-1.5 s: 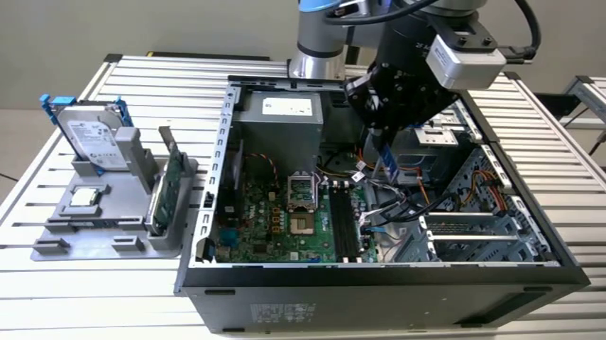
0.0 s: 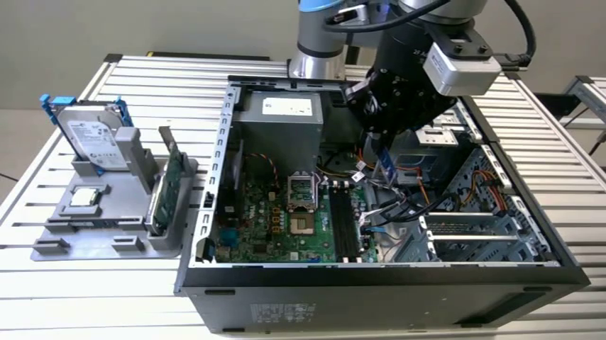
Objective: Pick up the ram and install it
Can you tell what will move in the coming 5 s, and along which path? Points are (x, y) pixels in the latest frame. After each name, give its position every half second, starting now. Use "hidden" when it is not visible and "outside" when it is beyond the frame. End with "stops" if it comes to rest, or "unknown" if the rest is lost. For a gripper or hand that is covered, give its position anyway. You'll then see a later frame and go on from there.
blue RAM stick: (379, 149) (378, 151) (378, 152) (377, 153) (377, 154) (376, 156) (376, 157) stops

